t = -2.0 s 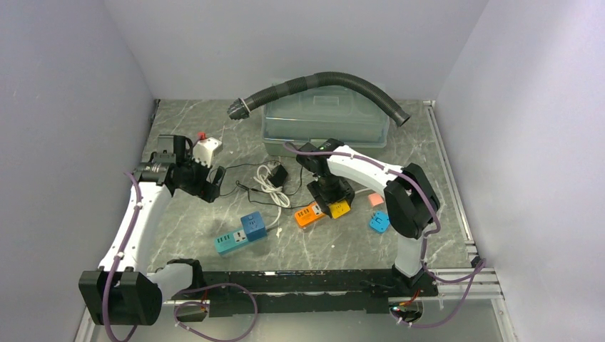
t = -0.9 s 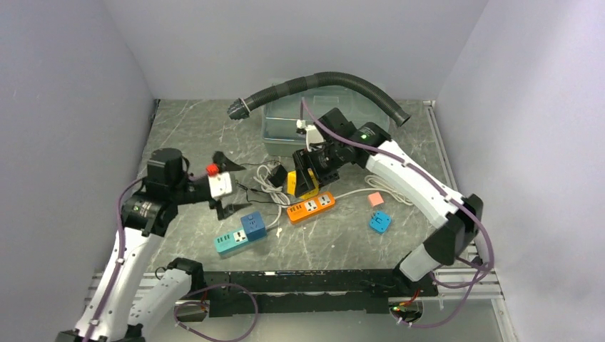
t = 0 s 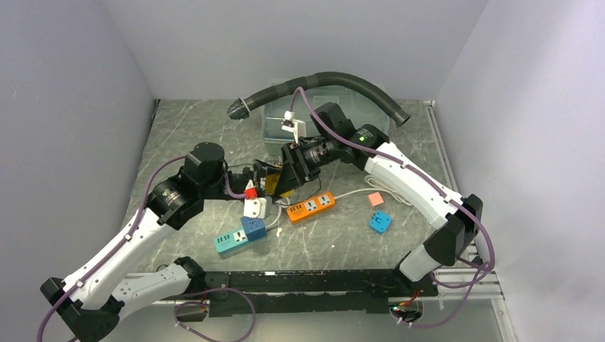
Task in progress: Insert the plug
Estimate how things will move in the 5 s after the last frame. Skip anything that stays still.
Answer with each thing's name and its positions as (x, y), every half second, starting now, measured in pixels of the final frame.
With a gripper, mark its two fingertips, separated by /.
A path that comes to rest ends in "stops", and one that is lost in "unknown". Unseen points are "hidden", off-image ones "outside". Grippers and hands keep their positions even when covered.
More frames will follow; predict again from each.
yellow cube plug: (279, 185) (280, 177) (281, 169) (280, 163) (280, 161) (292, 162) (304, 168) (313, 182) (321, 196) (336, 196) (331, 197)
robot's left gripper: (286, 172)/(284, 195) (285, 169)/(284, 192) (284, 160)/(287, 183) (279, 155)/(283, 177) (280, 155)/(286, 177) (281, 156)/(287, 179) (250, 150)/(266, 178) (211, 167)/(233, 182) (211, 180)/(233, 195) stops
robot's right gripper: (276, 192)/(285, 188) (277, 189)/(287, 183) (281, 180)/(293, 177) (276, 175)/(290, 174) (272, 169)/(286, 168) (276, 171)/(287, 169) (310, 178)/(326, 174) (314, 200)/(325, 195) (315, 203)/(328, 198) (330, 197)/(347, 194) (324, 201)/(343, 198)

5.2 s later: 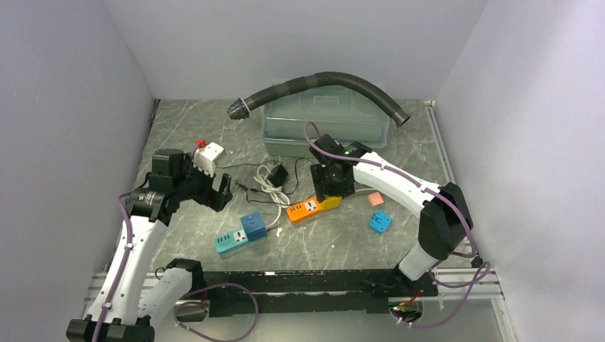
robot's right gripper: (322, 200)/(340, 197) (321, 198)/(339, 195) (321, 199)/(339, 196) (321, 199)/(339, 196) (320, 201)/(338, 196) (320, 204)/(337, 199) (321, 209)/(337, 202) (317, 208)/(337, 200) (312, 205)/(338, 195) (335, 175)/(364, 174) (358, 196)/(380, 199)

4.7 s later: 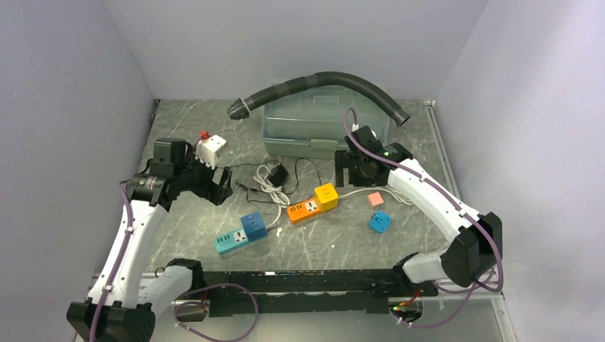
small pink plug: (375, 199) (375, 199) (375, 199) (373, 200) (366, 187) (321, 174) (275, 162) (242, 153) hidden hidden (245, 171)
robot's left gripper: (209, 177)/(232, 192) (211, 180)/(233, 195) (210, 174)/(232, 190) (209, 172)/(231, 189) (209, 168)/(232, 185) (217, 162)/(237, 181) (221, 152)/(242, 171) (222, 152)/(244, 167) (224, 151)/(245, 164) (238, 162)/(242, 165) (245, 171)/(248, 177)
robot's right gripper: (341, 184)/(368, 184) (361, 197)/(384, 203) (364, 195)/(387, 202) (366, 197)/(380, 201) (360, 182)/(373, 186) (304, 158)/(318, 160) (252, 150)/(266, 151) (232, 146)/(245, 149) (225, 151)/(238, 154) (226, 154)/(241, 156) (253, 177)/(259, 162)

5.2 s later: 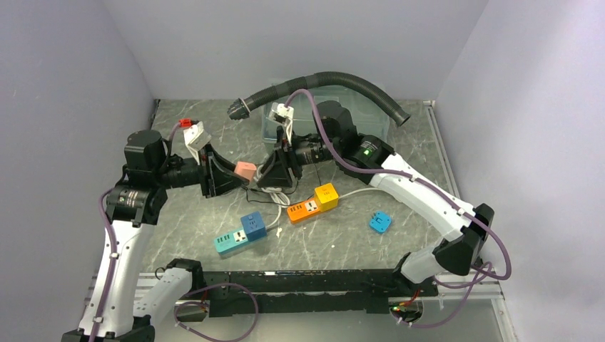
small pink plug: (245, 171) (245, 173) (245, 175) (247, 185) (250, 195) (247, 198) (244, 203) (242, 207) (238, 199) (231, 202) (231, 207)
robot's left gripper: (246, 174)/(248, 180) (247, 181)/(248, 187) (247, 180)/(248, 186) (248, 185)/(249, 191) (247, 180)/(247, 196) (246, 194)/(246, 206) (244, 199)/(244, 207) (239, 205)/(241, 214) (235, 200)/(238, 208) (228, 202)/(231, 209) (227, 208)/(230, 215)
robot's right gripper: (258, 183)/(261, 171) (253, 180)/(254, 176) (245, 191)/(246, 171) (245, 182)/(245, 176) (247, 194)/(247, 187) (243, 199)/(243, 192) (241, 202)/(241, 193) (269, 201)/(275, 173) (262, 222)/(261, 196) (250, 236)/(243, 210) (247, 238)/(243, 213)

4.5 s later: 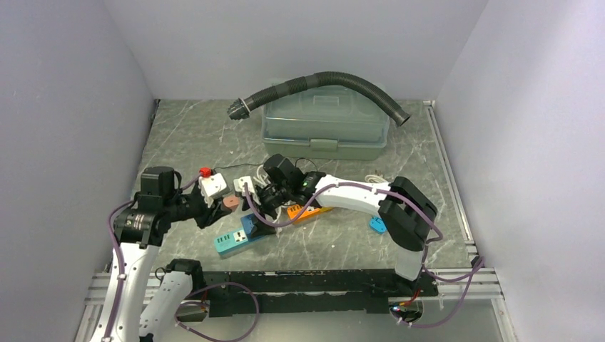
small pink plug: (231, 202) (231, 207) (234, 210) (239, 208) (244, 209) (244, 211) (243, 212) (250, 203) (259, 191) (251, 199) (240, 209)
robot's left gripper: (227, 202)/(231, 210) (227, 209)/(230, 216) (230, 211)/(233, 219) (241, 206)/(243, 213) (242, 209)/(244, 216) (242, 212)/(244, 219) (242, 211)/(244, 219) (238, 201)/(245, 230) (222, 189)/(237, 213) (190, 147)/(217, 154) (171, 167)/(197, 165)
robot's right gripper: (249, 237)/(243, 211) (247, 237)/(243, 212) (252, 231)/(251, 213) (262, 226)/(264, 202) (257, 201)/(254, 176) (252, 220)/(246, 197) (247, 222)/(242, 204) (244, 214)/(242, 206) (256, 196)/(256, 189) (252, 201)/(253, 193) (244, 215)/(243, 208)

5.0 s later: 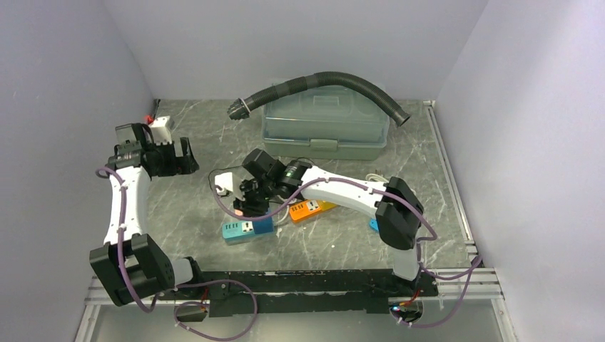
small pink plug: (240, 210) (241, 202) (234, 188) (225, 179) (225, 181) (227, 184) (230, 188) (230, 189) (230, 191) (237, 192) (243, 193)
robot's left gripper: (172, 168)/(198, 166) (186, 168)/(208, 172) (215, 178)/(223, 189) (220, 176)/(224, 188) (225, 182)/(226, 185) (226, 185)/(227, 190) (227, 187)/(228, 193) (227, 192)/(228, 199) (229, 192)/(230, 199) (225, 180)/(233, 204) (196, 169)/(211, 174)
robot's right gripper: (244, 216)/(244, 209) (242, 224)/(241, 217) (239, 178)/(241, 171) (228, 183)/(229, 176) (226, 184)/(227, 178) (233, 185)/(232, 167) (234, 202)/(233, 184) (231, 198)/(230, 186) (229, 197)/(228, 187) (234, 194)/(234, 186) (241, 200)/(241, 192)

